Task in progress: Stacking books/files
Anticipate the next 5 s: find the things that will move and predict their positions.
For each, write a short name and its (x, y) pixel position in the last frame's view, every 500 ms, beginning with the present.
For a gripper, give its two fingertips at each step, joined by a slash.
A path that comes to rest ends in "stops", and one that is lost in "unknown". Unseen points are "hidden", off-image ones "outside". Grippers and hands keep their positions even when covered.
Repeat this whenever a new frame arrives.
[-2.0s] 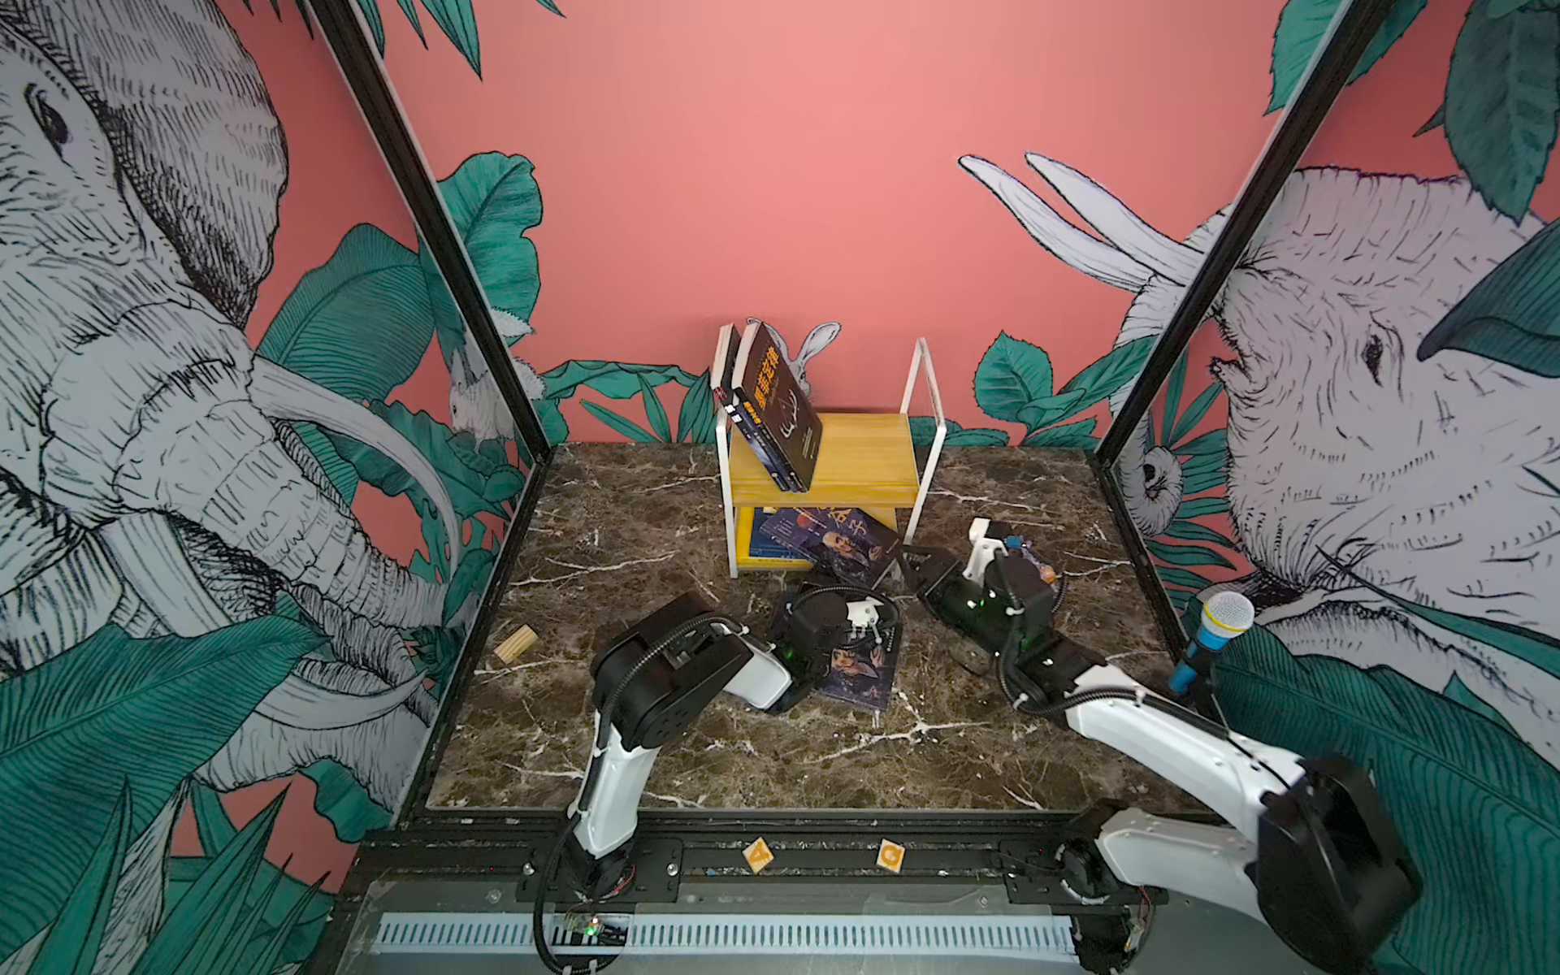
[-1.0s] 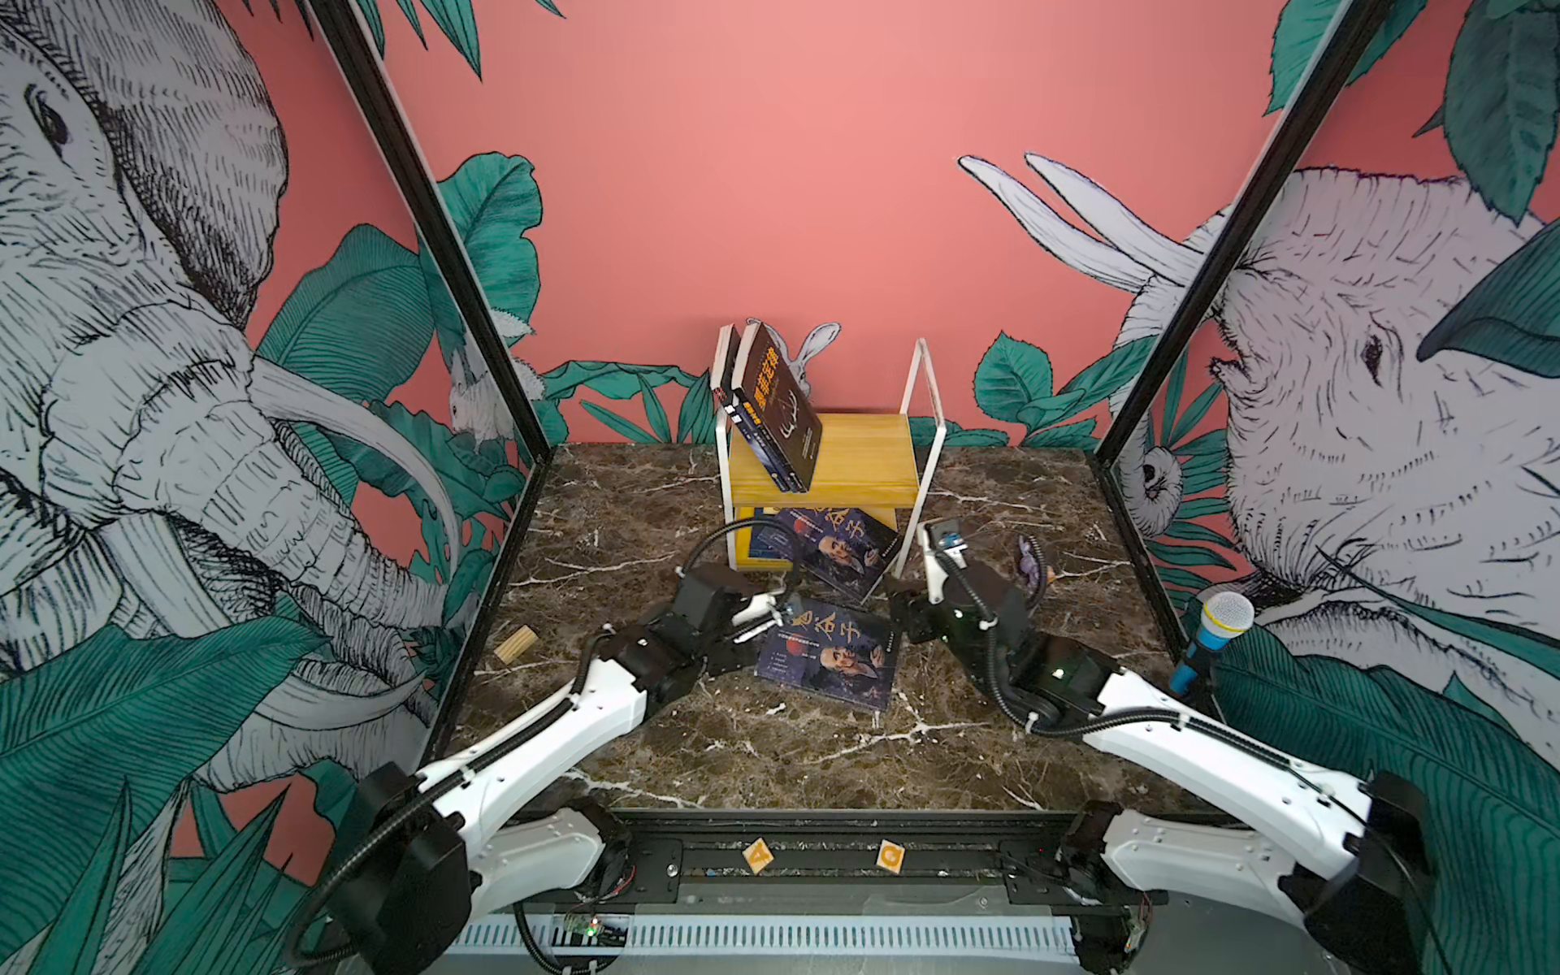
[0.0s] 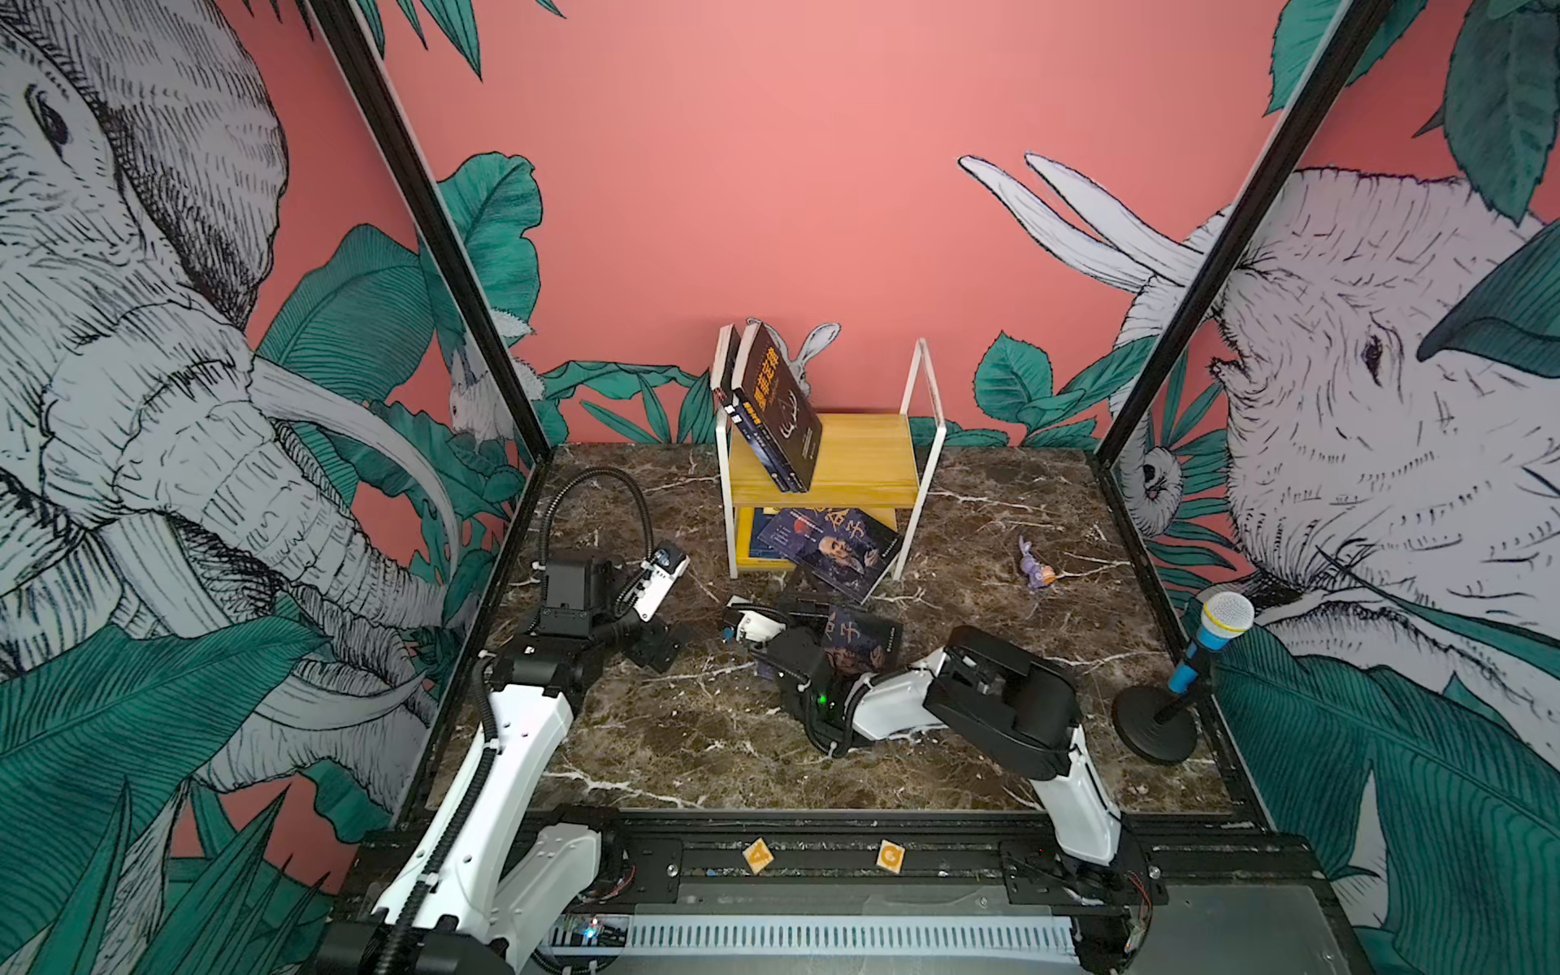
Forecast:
purple portrait book with gold lettering: (834, 544) (838, 544) (841, 541) (841, 541) (836, 541) (836, 541) (841, 537) (834, 534) (802, 547) stops
right gripper: (770, 631)/(804, 604) (768, 615)/(802, 584) (785, 595)/(821, 568) (783, 595)/(821, 566) (778, 599)/(817, 570) (805, 600)/(846, 579) (816, 586)/(855, 564) (808, 588)/(850, 564) (788, 604)/(830, 586) (798, 600)/(840, 579) (812, 613)/(856, 598)

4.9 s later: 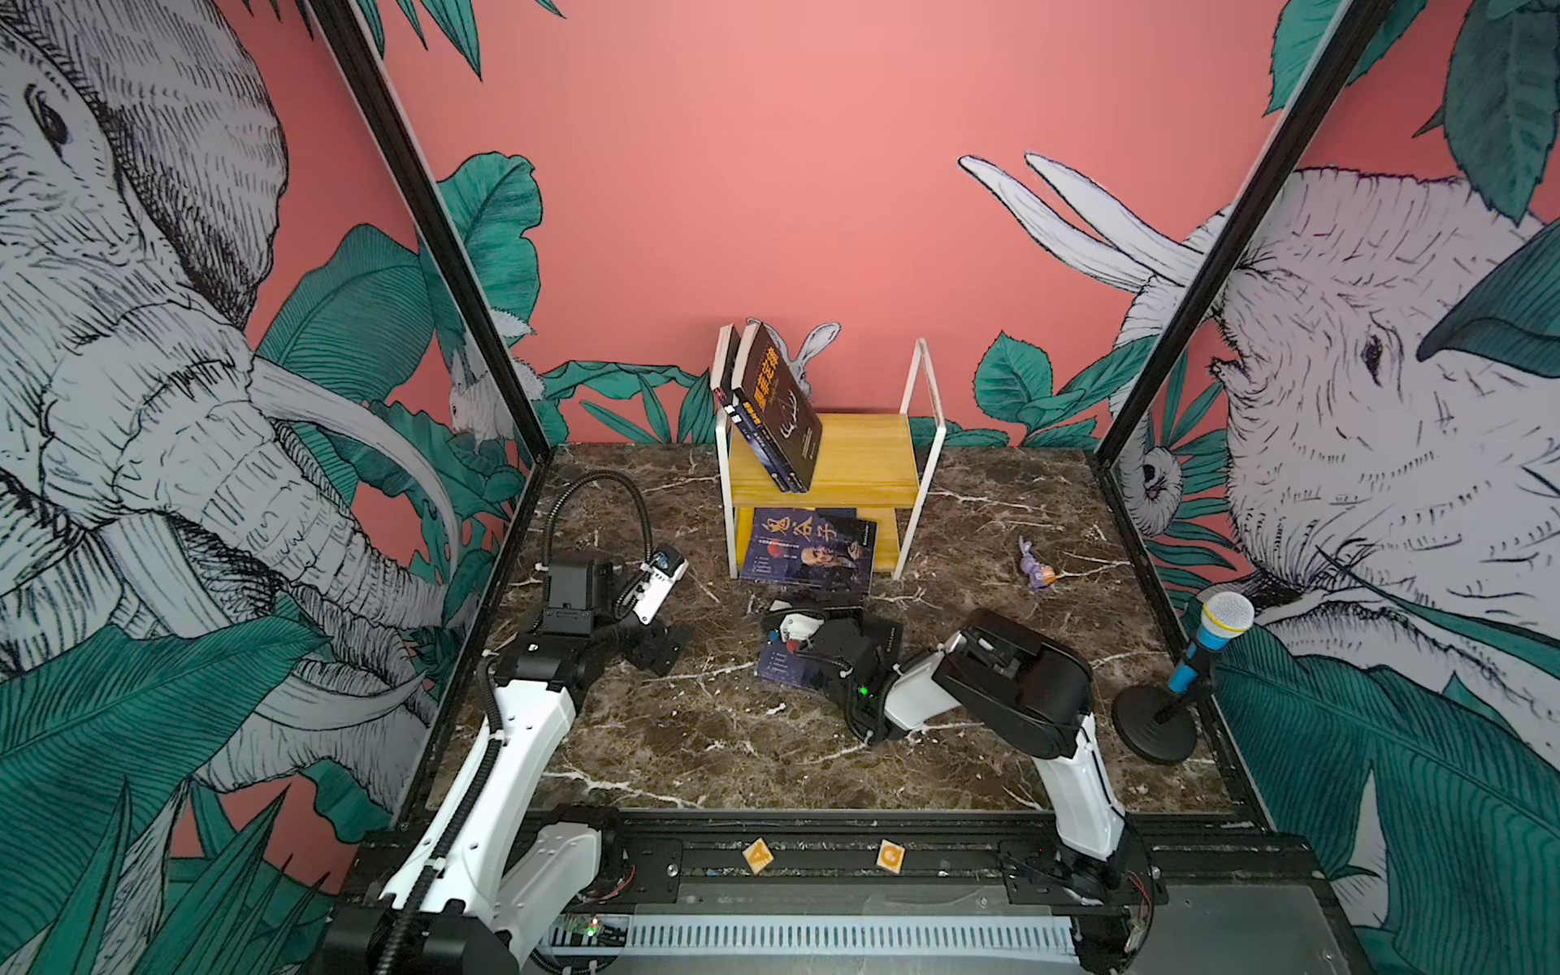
right gripper: (817, 614)/(860, 600) (798, 608)/(842, 591) (801, 597)/(845, 580) (797, 599)/(835, 582) (831, 607)/(855, 584) (845, 599)/(863, 573) (823, 570)/(849, 546) (806, 563)/(835, 539) (789, 565)/(817, 539) (766, 559)/(794, 535) (743, 553)/(770, 531)

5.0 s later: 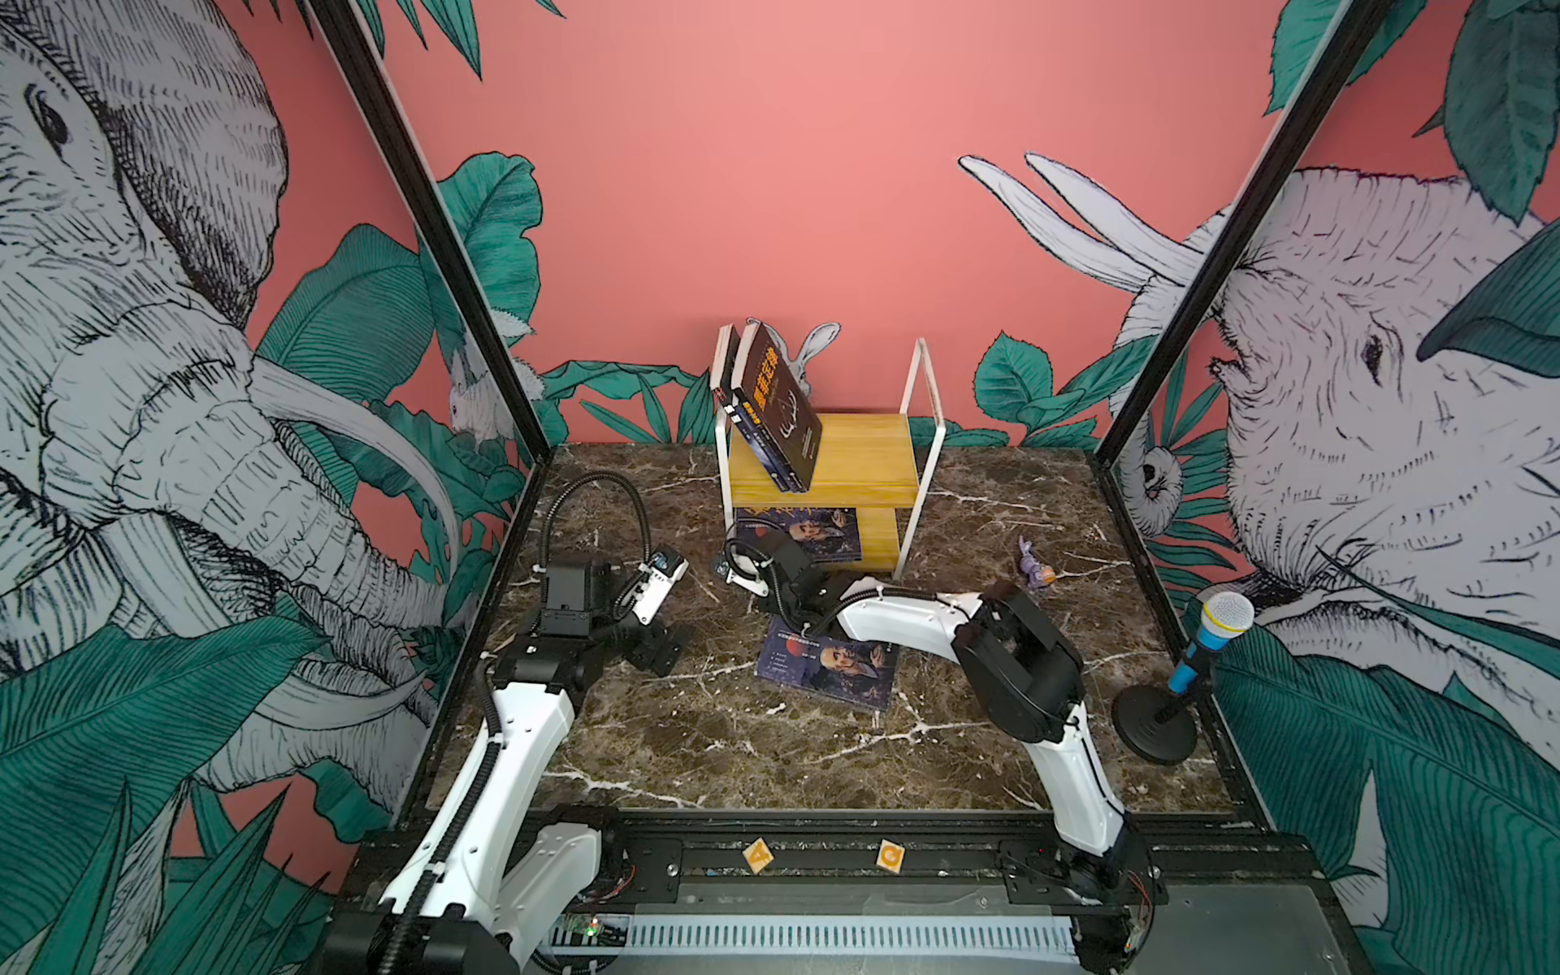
purple portrait book with gold lettering: (829, 651) (829, 651) (829, 651) (829, 651) (829, 651) (829, 651) (829, 651) (815, 637) (800, 632) stops
left gripper: (685, 641)/(663, 673) (686, 642)/(664, 674) (698, 646)/(677, 677) (751, 667)/(735, 694) (788, 699)/(776, 726) (780, 674)/(768, 701) (772, 649)/(760, 675) (757, 640)/(746, 666) (751, 637)/(741, 663) (749, 644)/(737, 671) (755, 688)/(743, 715)
right gripper: (743, 553)/(770, 531) (746, 567)/(773, 544) (777, 592)/(797, 565) (898, 657)/(891, 624) (928, 691)/(923, 660) (910, 684)/(907, 658) (893, 677)/(890, 656) (872, 652)/(872, 632) (856, 648)/(858, 632) stops

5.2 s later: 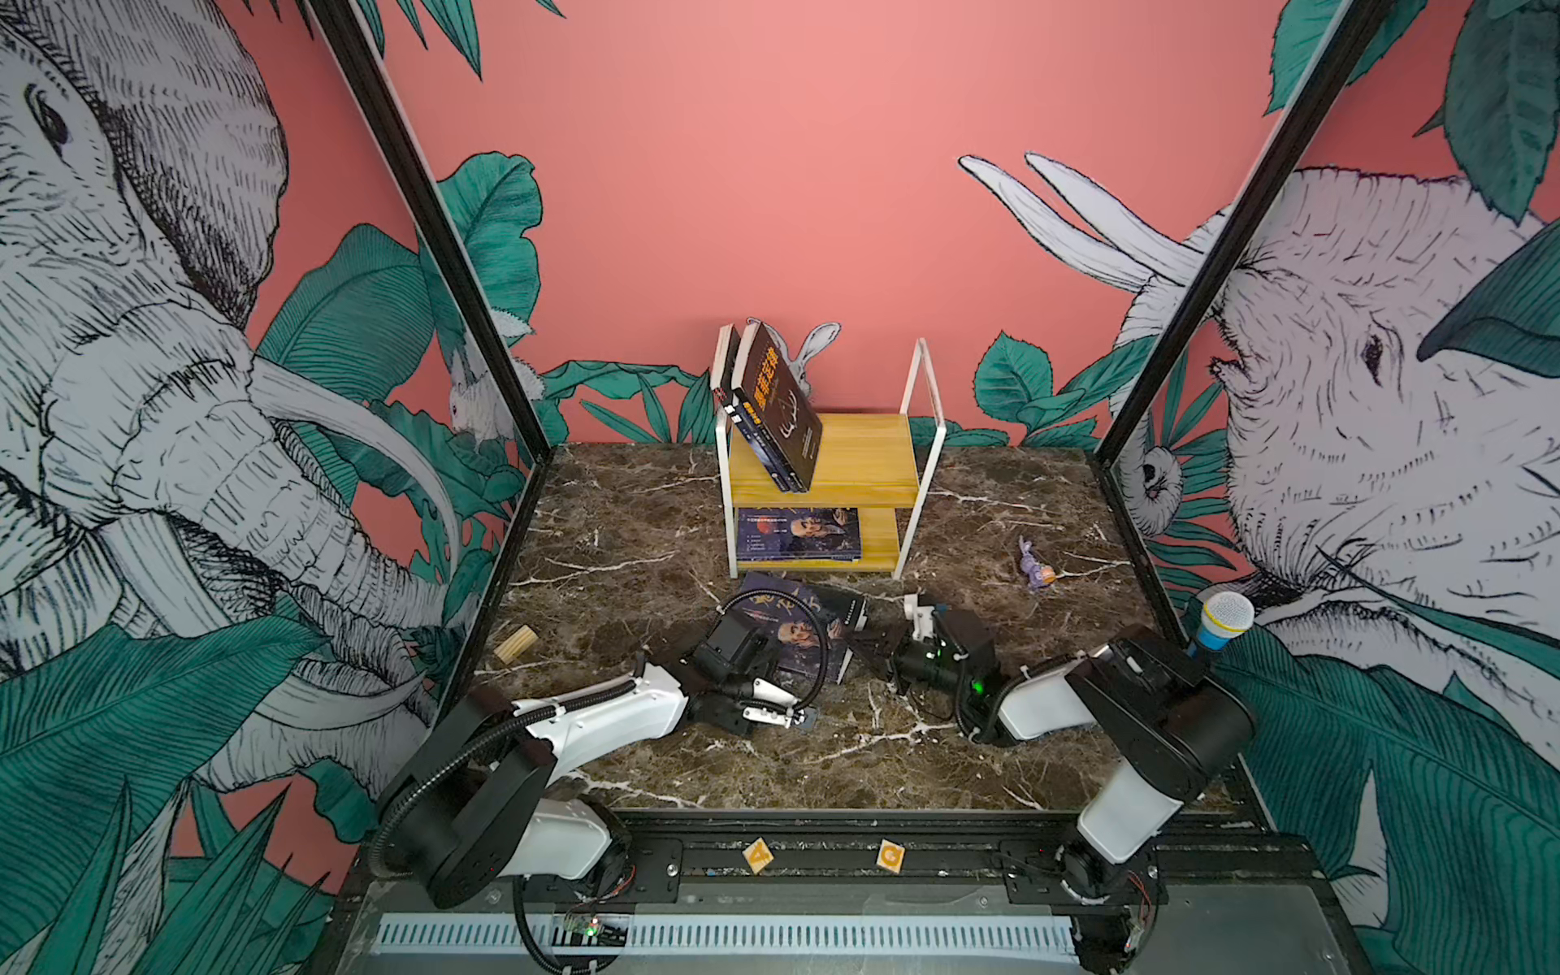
purple portrait book with gold lettering: (797, 629) (804, 624) (805, 627) (806, 632) (803, 631) (806, 603) (815, 612) (826, 622) (834, 603) (829, 561) (823, 543)
left gripper: (758, 709)/(746, 736) (795, 695)/(785, 724) (802, 696)/(792, 727) (812, 689)/(802, 719) (816, 683)/(806, 712) (838, 663)/(828, 688) (846, 669)/(836, 693) (825, 668)/(815, 693) (769, 603)/(751, 636) (735, 513)/(711, 551) (744, 504)/(728, 533)
right gripper: (851, 643)/(853, 634) (858, 646)/(860, 636) (858, 652)/(860, 642) (860, 658)/(862, 644) (871, 671)/(871, 645) (887, 688)/(875, 639) (875, 673)/(871, 642) (872, 660)/(873, 644) (881, 630)/(882, 620) (888, 592)/(888, 580) (885, 575)/(885, 562)

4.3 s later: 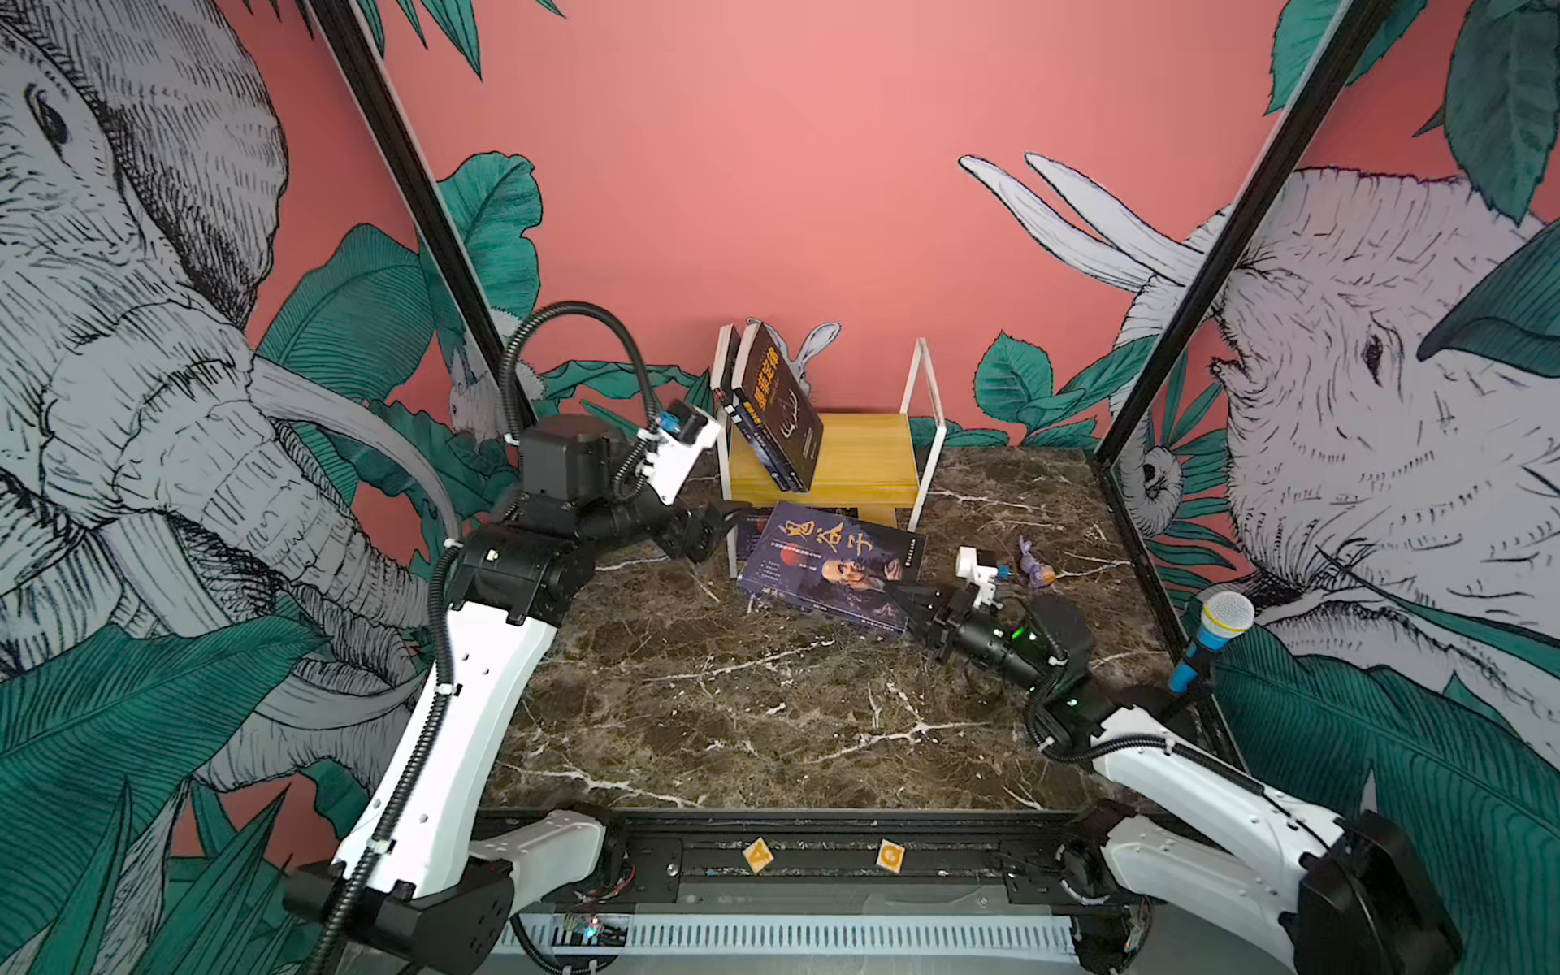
purple portrait book with gold lettering: (831, 568) (826, 550) (820, 532) (814, 514) (802, 457) (782, 463) (785, 474) (790, 473) (798, 456) (827, 419) (847, 387)
left gripper: (731, 517)/(704, 558) (740, 508)/(722, 540) (749, 499)/(739, 522) (758, 490)/(756, 505) (746, 437)/(743, 450) (736, 444)/(734, 453) (738, 454)/(736, 464) (741, 456)/(739, 466) (733, 449)/(730, 460) (691, 454)/(686, 471) (659, 464)/(650, 488)
right gripper: (890, 600)/(890, 587) (886, 582)/(886, 570) (883, 564)/(883, 552) (880, 546)/(880, 534) (937, 615)/(912, 558) (858, 592)/(836, 553) (791, 571)/(765, 553) (801, 524)/(795, 504) (805, 507)/(801, 488) (832, 480)/(836, 465) (849, 454)/(859, 443)

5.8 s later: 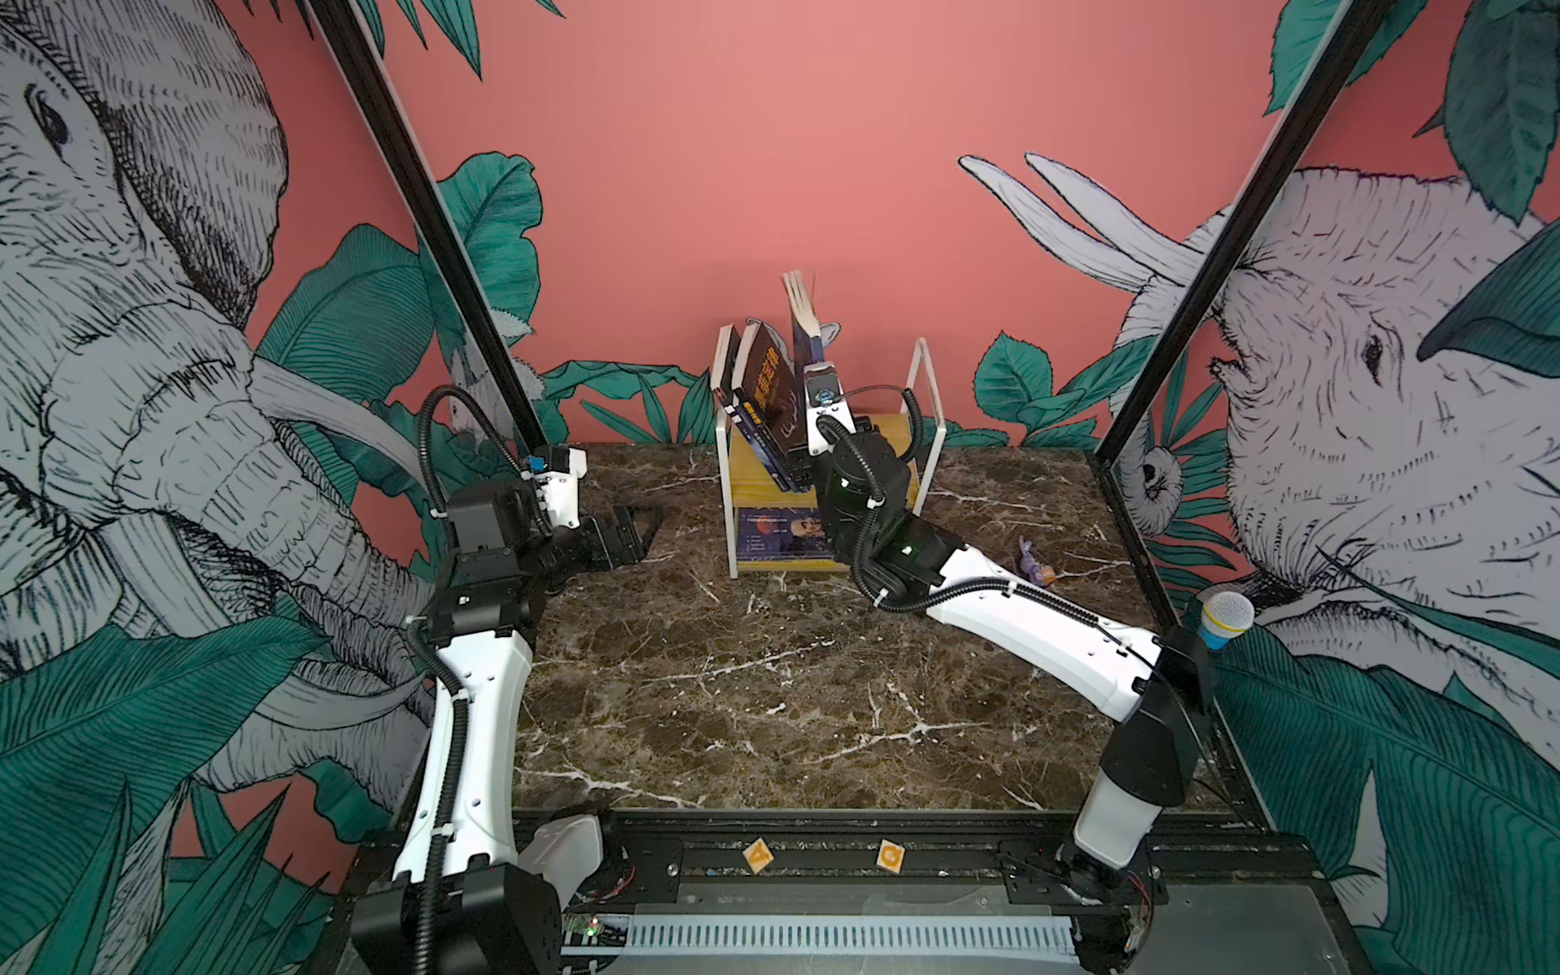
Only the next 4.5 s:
purple portrait book with gold lettering: (814, 366) (838, 379) (821, 397) (810, 409) (798, 417) stops
right gripper: (814, 422)/(826, 419) (832, 432)/(847, 432) (816, 448)/(831, 448) (807, 457)/(823, 455) (791, 461)/(817, 458) (773, 456)/(819, 458) (804, 472)/(828, 459) (822, 497)/(832, 474) (839, 511)/(847, 484) (824, 505)/(832, 479)

